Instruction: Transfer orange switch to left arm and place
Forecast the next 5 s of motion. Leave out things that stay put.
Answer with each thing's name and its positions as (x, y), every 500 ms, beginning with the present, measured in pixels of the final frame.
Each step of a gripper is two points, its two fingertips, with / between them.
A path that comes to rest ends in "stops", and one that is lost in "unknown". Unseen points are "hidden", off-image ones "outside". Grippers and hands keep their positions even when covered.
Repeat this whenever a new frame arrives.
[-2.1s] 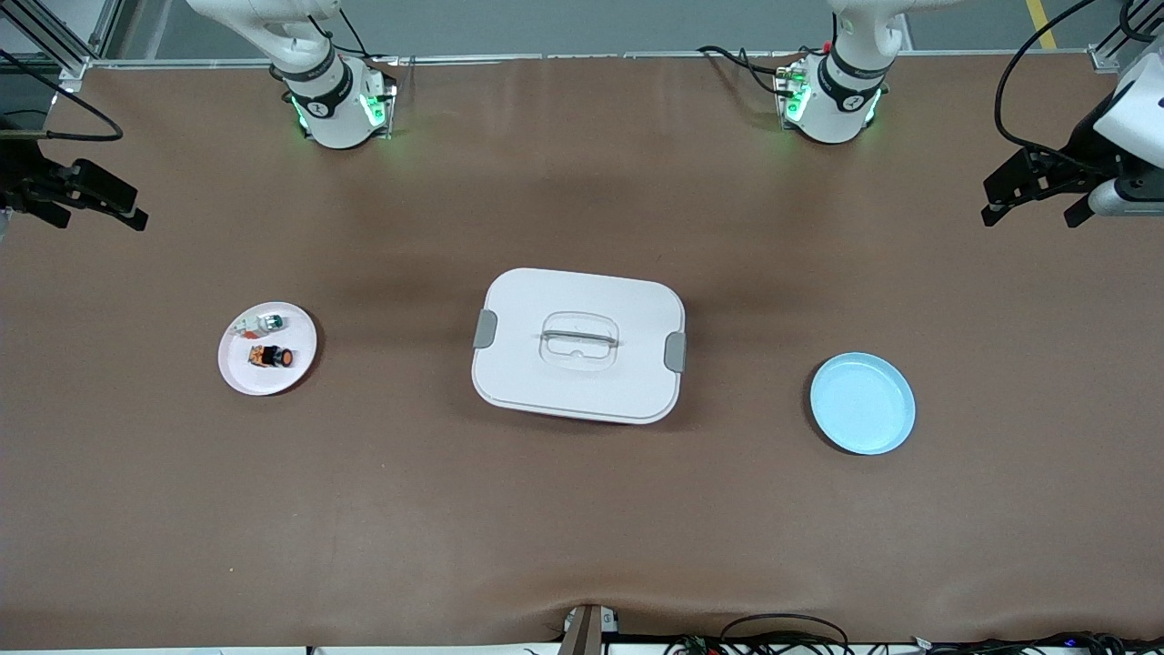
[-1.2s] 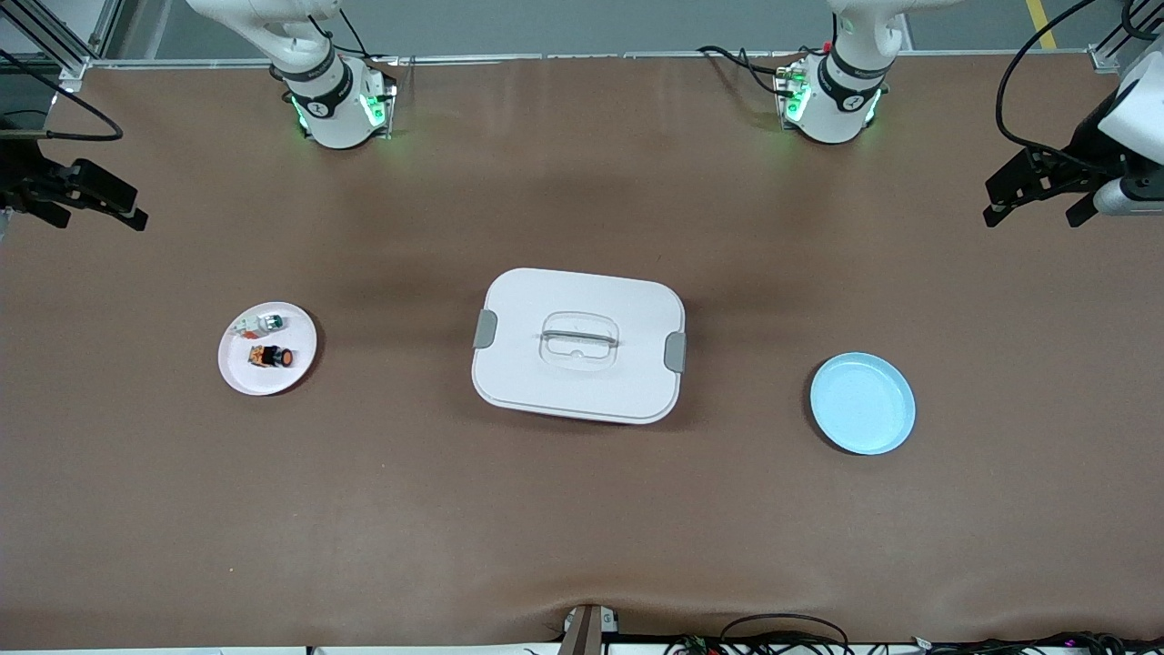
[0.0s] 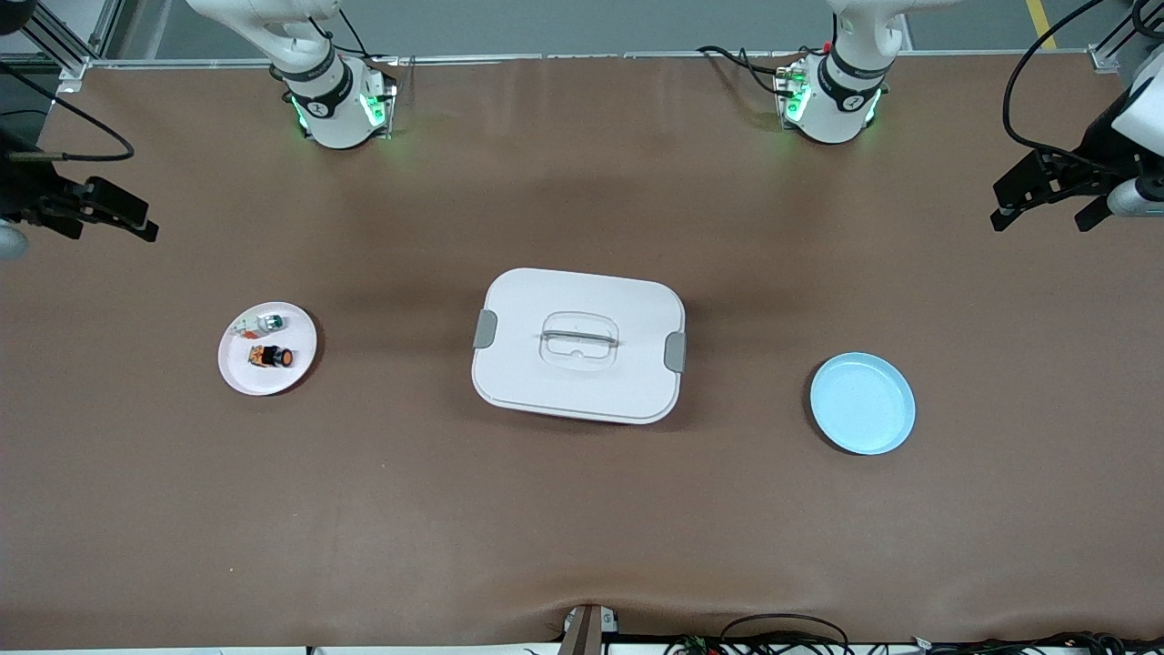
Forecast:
robot's right gripper: (83, 232)/(153, 234) (133, 272)/(195, 275) (150, 292)/(209, 296) (157, 304)/(212, 311) (180, 332)/(231, 339) (200, 347)/(248, 353) (218, 354)/(265, 358) (227, 354)/(273, 357) (233, 358)/(278, 359) (237, 356)/(281, 357) (241, 352)/(285, 354)

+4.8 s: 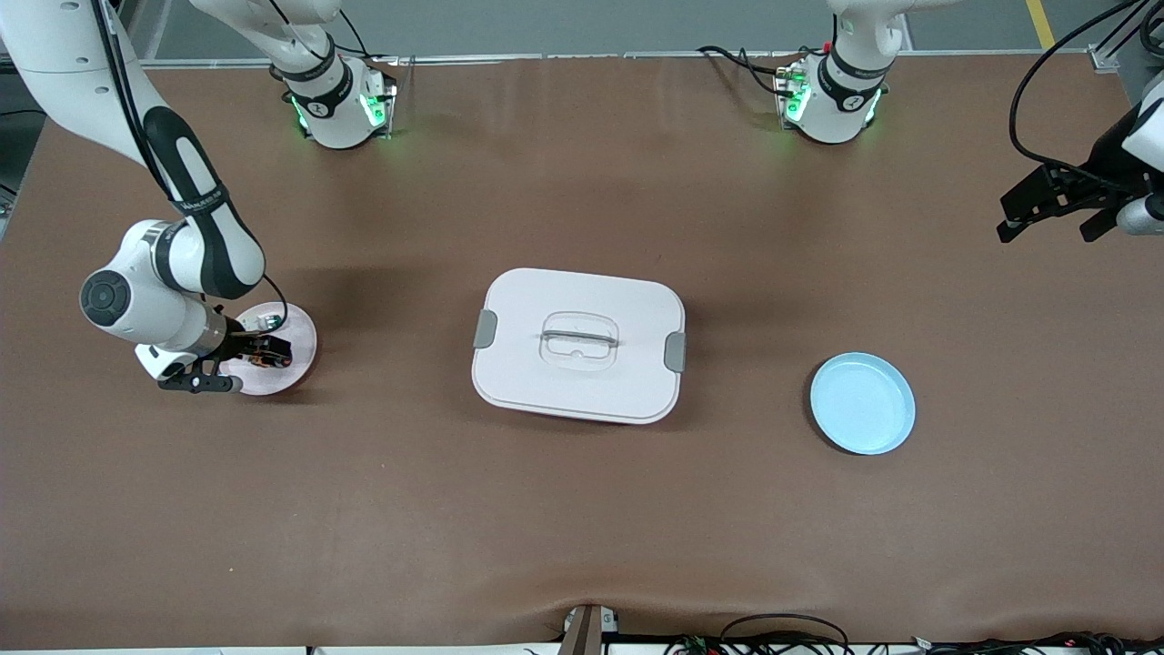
orange and black switch: (271, 357) (271, 357) (280, 355) (312, 351) (345, 346) (388, 341) (466, 335) (510, 322) (530, 323) (553, 326) (578, 333)
robot's left gripper: (1004, 237)/(1080, 236) (1004, 237)/(1080, 236) (1004, 237)/(1081, 236) (1007, 236)/(1084, 235) (995, 229)/(1075, 232) (943, 214)/(1010, 229) (874, 236)/(921, 259) (751, 253)/(794, 279) (679, 276)/(720, 298) (622, 304)/(665, 321) (584, 309)/(628, 326)
robot's right gripper: (240, 354)/(284, 355) (243, 351)/(286, 353) (251, 352)/(283, 353) (262, 347)/(293, 349) (294, 336)/(324, 345) (373, 329)/(400, 346) (465, 318)/(490, 346) (510, 308)/(525, 346) (527, 311)/(536, 354) (555, 309)/(561, 354) (592, 314)/(594, 360)

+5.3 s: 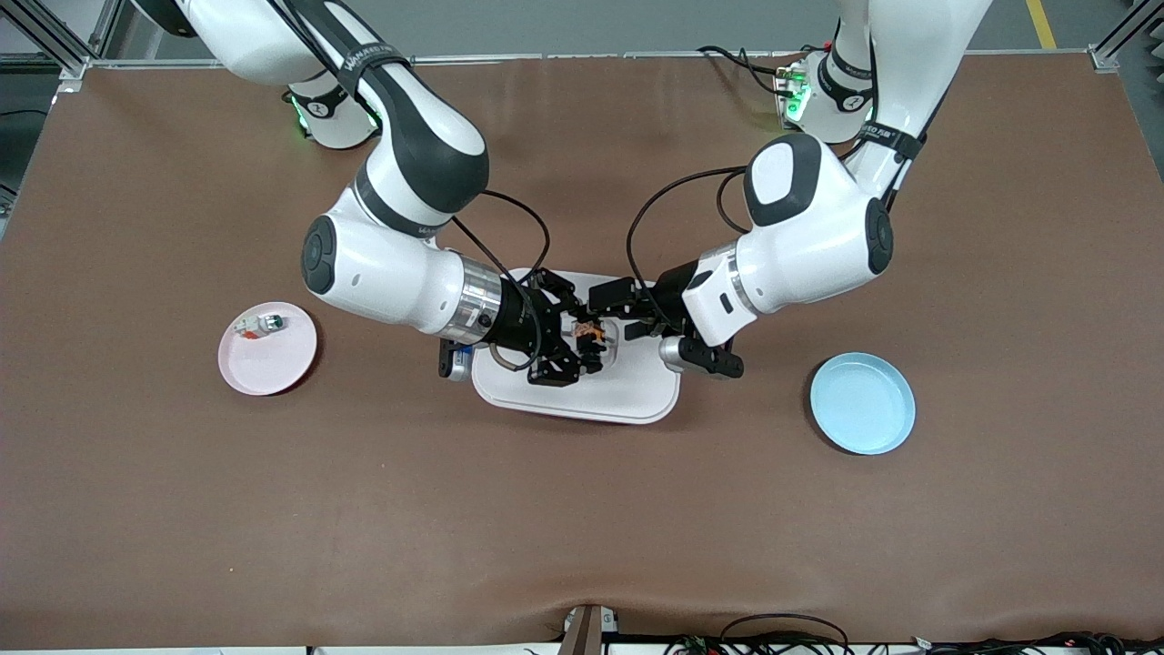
orange and black switch: (589, 338) (589, 343) (590, 348) (591, 353) (593, 359) (602, 367) (633, 359) (724, 307) (831, 287) (926, 295) (955, 322)
robot's left gripper: (579, 316)/(623, 332) (577, 322)/(621, 338) (580, 338)/(623, 353) (577, 340)/(598, 348) (580, 344)/(596, 350) (588, 351)/(604, 357) (619, 340)/(636, 349) (715, 283)/(735, 294) (827, 259)/(851, 267) (922, 275)/(947, 277) (943, 325)/(963, 315)
robot's right gripper: (595, 320)/(597, 366) (595, 323)/(596, 370) (596, 324)/(597, 371) (597, 325)/(598, 372) (600, 328)/(601, 376) (571, 328)/(574, 393) (464, 333)/(487, 388) (322, 319)/(363, 357) (184, 319)/(239, 338) (138, 314)/(204, 320) (138, 314)/(204, 319)

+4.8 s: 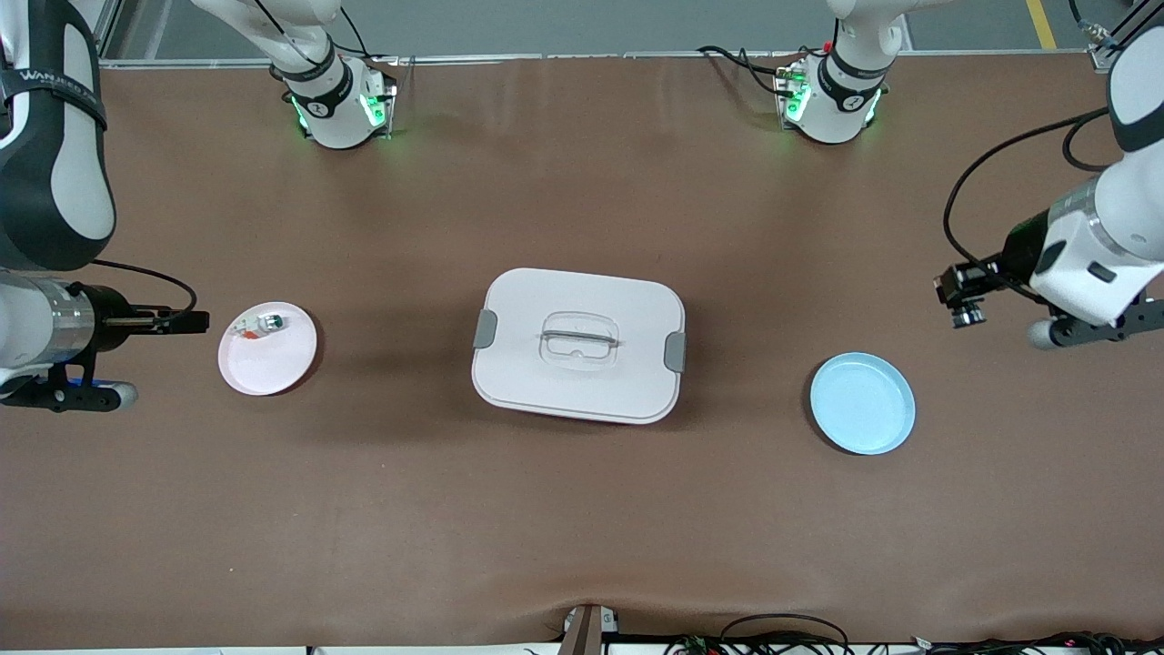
orange and black switch: (964, 309) (945, 339) (926, 368) (914, 393) (895, 398) (868, 397) stops
robot's left gripper: (942, 296)/(966, 291) (929, 358)/(943, 344) (909, 379)/(917, 363) (915, 408)/(917, 390) (897, 409)/(896, 391) (862, 406)/(862, 389) (858, 409)/(859, 392) (862, 417)/(863, 389) (865, 434)/(872, 387) (848, 421)/(889, 398) (847, 411)/(899, 414)
robot's right gripper: (138, 314)/(204, 319) (133, 314)/(199, 319) (117, 297)/(184, 303) (116, 282)/(185, 287) (118, 284)/(189, 288) (115, 283)/(186, 287) (120, 282)/(193, 286) (105, 277)/(175, 285) (91, 273)/(163, 281) (95, 269)/(166, 277) (92, 255)/(164, 263)

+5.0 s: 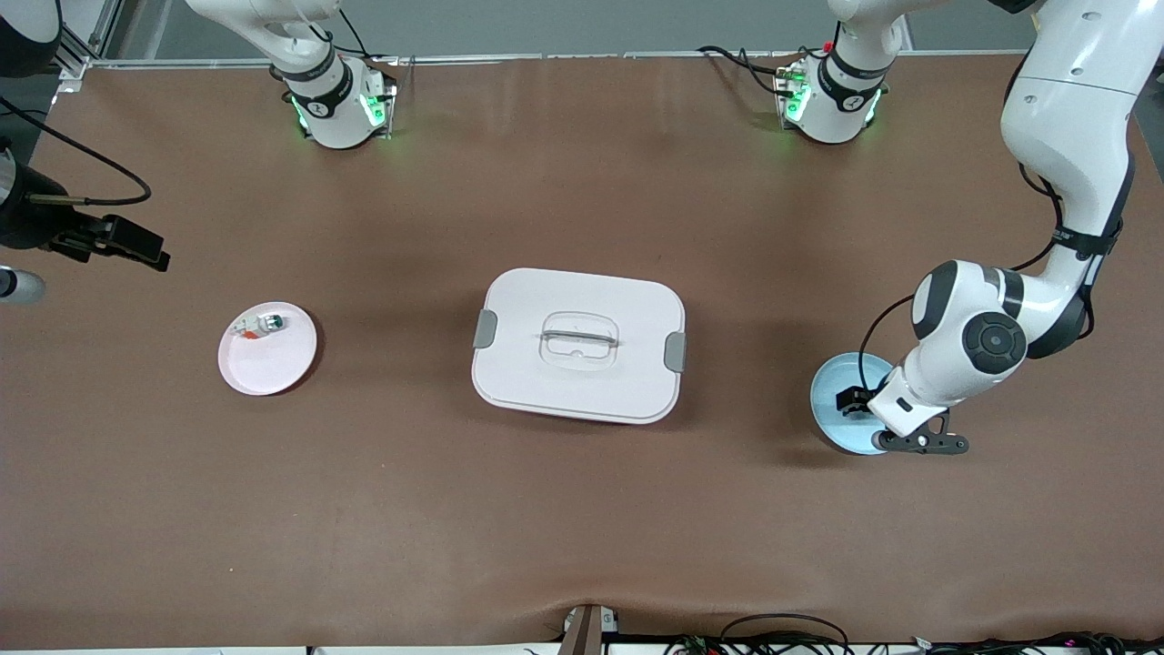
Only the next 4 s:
robot's left gripper: (847, 411)/(899, 414) (879, 422)/(934, 424) (946, 408)/(1007, 403) (988, 379)/(1049, 379) (987, 339)/(1054, 338) (1006, 291)/(1077, 294) (994, 237)/(1071, 241) (1016, 234)/(1099, 232) (1008, 226)/(1086, 221)
robot's right gripper: (92, 255)/(164, 263) (93, 246)/(165, 255) (102, 242)/(170, 249) (100, 241)/(169, 249) (105, 235)/(173, 242) (102, 236)/(171, 244) stops

